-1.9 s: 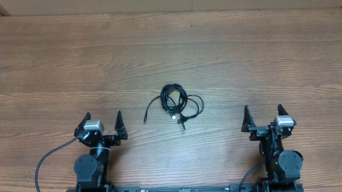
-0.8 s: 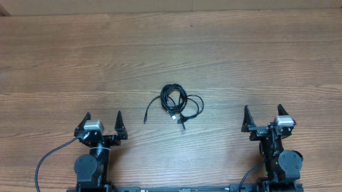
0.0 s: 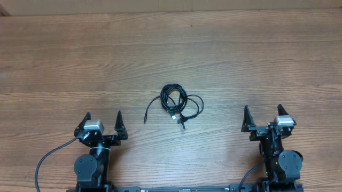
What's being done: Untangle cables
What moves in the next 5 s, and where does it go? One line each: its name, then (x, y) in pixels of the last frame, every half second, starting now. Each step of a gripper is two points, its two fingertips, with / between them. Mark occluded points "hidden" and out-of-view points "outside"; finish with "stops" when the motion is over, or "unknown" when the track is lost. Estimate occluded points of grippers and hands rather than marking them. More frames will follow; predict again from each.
robot's left gripper: (91, 113)/(119, 112) (89, 113)/(117, 111) (90, 107)/(119, 108) (86, 103)/(117, 104) (100, 88)/(130, 93) (113, 90)/(141, 95) (133, 88)/(161, 92) (146, 92)/(163, 90) (150, 102)/(160, 97) (160, 106)/(169, 100) (169, 112)/(169, 112)

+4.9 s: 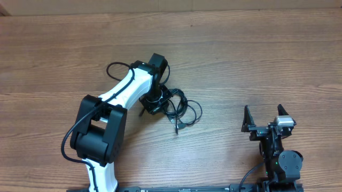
black cable bundle: (175, 107) (187, 107) (187, 107) (187, 107) (185, 108) (186, 102) (186, 99) (186, 102) (185, 98) (184, 92) (183, 91)
robot's left gripper: (165, 111)/(165, 111) (170, 112)/(180, 104) (169, 79)/(181, 87) (181, 79)/(188, 92) (183, 94)/(183, 95) (167, 95)/(167, 95) (158, 96)/(181, 92) (167, 106)/(176, 105) (169, 103)/(169, 102) (167, 84)/(168, 84) (165, 88)/(166, 88)

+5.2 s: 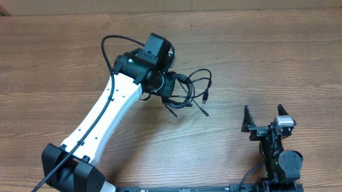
black cable bundle: (182, 91) (182, 85) (181, 82) (184, 84) (192, 80) (209, 83) (222, 84) (217, 80) (216, 78) (231, 92) (209, 75)
robot's left gripper: (165, 88)/(166, 88) (165, 89)/(165, 89) (167, 93)/(168, 92) (177, 90)/(178, 89) (186, 84)/(186, 83) (203, 88)/(204, 87) (220, 94)/(220, 93) (209, 87)/(209, 86) (208, 86)/(208, 86) (222, 99)/(222, 99) (199, 78)/(200, 77)
robot's right gripper: (248, 107)/(278, 106) (247, 107)/(277, 105) (226, 119)/(236, 114) (229, 118)/(227, 122) (226, 117)/(218, 128) (232, 107)/(221, 122) (225, 105)/(217, 117) (218, 117)/(218, 117) (219, 104)/(213, 116) (219, 108)/(217, 112) (212, 121)/(212, 121)

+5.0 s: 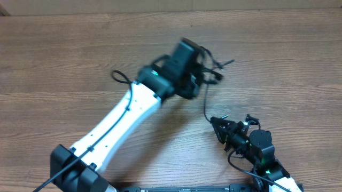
black cable bundle: (209, 75) (161, 50) (153, 59) (187, 74) (192, 73) (199, 78) (199, 78) (185, 68) (170, 61) (168, 68) (186, 79)
robot's left gripper: (199, 78)/(200, 77) (153, 54)/(153, 53) (147, 66)/(147, 66) (178, 78)/(178, 77) (183, 76)/(183, 76) (190, 82)/(190, 81) (190, 80)/(190, 80) (171, 63)/(171, 62) (165, 61)/(164, 60) (160, 70)/(161, 69) (176, 77)/(177, 77)
robot's right gripper: (212, 121)/(212, 121) (207, 133)/(207, 133) (203, 121)/(206, 128) (197, 121)/(206, 120) (197, 106)/(214, 98) (195, 94)/(213, 84) (200, 91)/(200, 91) (189, 122)/(189, 122) (186, 125)/(195, 116) (183, 117)/(190, 107) (186, 100)/(191, 105)

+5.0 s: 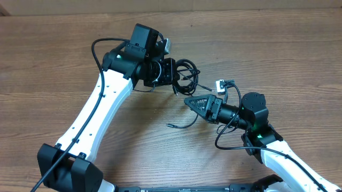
black cable bundle: (186, 79) (173, 79) (180, 86) (187, 90) (194, 91) (199, 92) (196, 93) (185, 89) (191, 102) (192, 108) (191, 110)
robot's left gripper: (176, 77)/(177, 77) (162, 76)/(163, 76) (170, 82)/(170, 82) (180, 91)/(181, 90) (189, 89)/(189, 89) (201, 89)/(201, 89) (195, 89)/(195, 88) (180, 84)/(181, 84) (186, 99)/(186, 99) (190, 103)/(190, 104) (165, 90)/(177, 93)
robot's right gripper: (186, 100)/(191, 105) (190, 101)/(190, 101) (198, 85)/(198, 85) (208, 77)/(208, 77) (200, 88)/(200, 88) (199, 90)/(199, 90) (195, 91)/(200, 93) (194, 101)/(204, 104) (190, 107)/(207, 102) (199, 103)/(199, 103) (197, 107)/(197, 107)

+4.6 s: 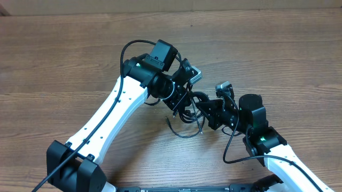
black cable bundle: (192, 109) (191, 110) (189, 112) (189, 113) (191, 113) (197, 110) (182, 107) (167, 104) (178, 98) (194, 94) (194, 98)
robot's left gripper: (189, 103)/(189, 103) (158, 86)/(177, 89) (167, 86)/(189, 86) (180, 95)/(182, 95) (176, 94)/(177, 94) (183, 96)/(183, 96) (173, 95)/(173, 95) (148, 89)/(148, 89) (160, 83)/(160, 83) (180, 73)/(180, 73) (181, 71)/(181, 71)
robot's right gripper: (199, 103)/(199, 103) (196, 108)/(196, 108) (195, 110)/(195, 110) (193, 112)/(193, 112) (198, 111)/(198, 111) (209, 105)/(209, 105) (214, 102)/(214, 102) (216, 112)/(216, 112) (207, 114)/(212, 117) (196, 110)/(206, 115) (204, 100)/(214, 113)

